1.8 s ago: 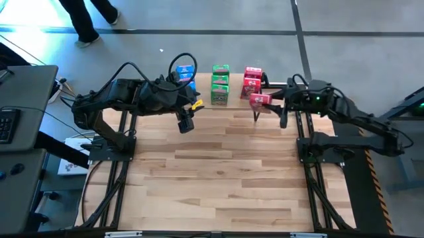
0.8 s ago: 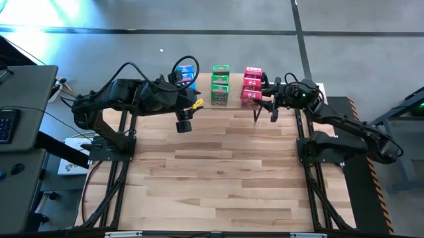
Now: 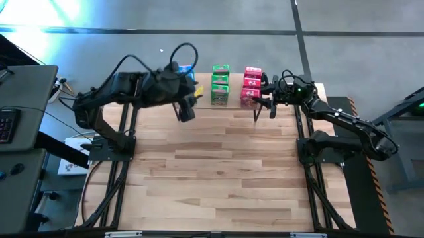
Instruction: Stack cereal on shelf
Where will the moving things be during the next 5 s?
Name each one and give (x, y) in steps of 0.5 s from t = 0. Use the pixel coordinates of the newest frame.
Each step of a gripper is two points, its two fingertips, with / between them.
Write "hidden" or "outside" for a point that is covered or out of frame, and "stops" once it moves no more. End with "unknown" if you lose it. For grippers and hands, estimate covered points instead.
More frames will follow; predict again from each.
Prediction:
robot's right gripper: (252, 98)/(253, 92) (252, 97)/(253, 91) (252, 98)/(253, 92) (252, 97)/(253, 91) (253, 96)/(254, 90) (253, 97)/(254, 90) (253, 97)/(255, 88) (257, 93)/(259, 84) (265, 94)/(267, 86) (263, 107)/(264, 100) (255, 112)/(256, 105)

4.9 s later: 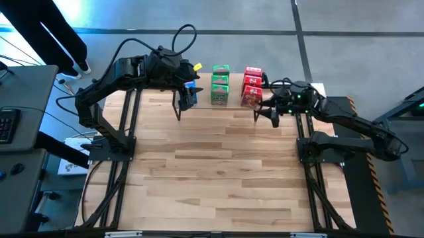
robot's left gripper: (199, 78)/(202, 89) (199, 78)/(202, 89) (199, 78)/(202, 89) (187, 83)/(189, 93) (168, 94)/(170, 104) (157, 108)/(158, 117) (154, 116)/(154, 124) (164, 121)/(164, 130) (166, 121)/(168, 128) stops
robot's right gripper: (256, 111)/(258, 104) (252, 110)/(255, 104) (252, 109)/(255, 103) (251, 103)/(254, 96) (248, 101)/(250, 94) (249, 93)/(251, 87) (249, 92)/(251, 87) (249, 93)/(251, 87) (270, 99)/(271, 91) (290, 106)/(291, 98) (274, 119)/(274, 112)

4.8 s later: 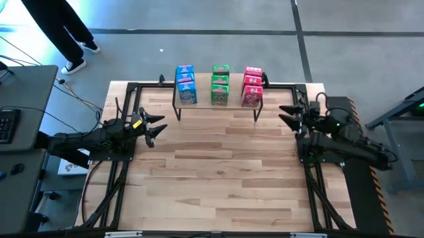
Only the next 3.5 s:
robot's right gripper: (279, 114)/(279, 106) (269, 125)/(268, 118) (266, 132)/(264, 125) (263, 136)/(263, 129) stops

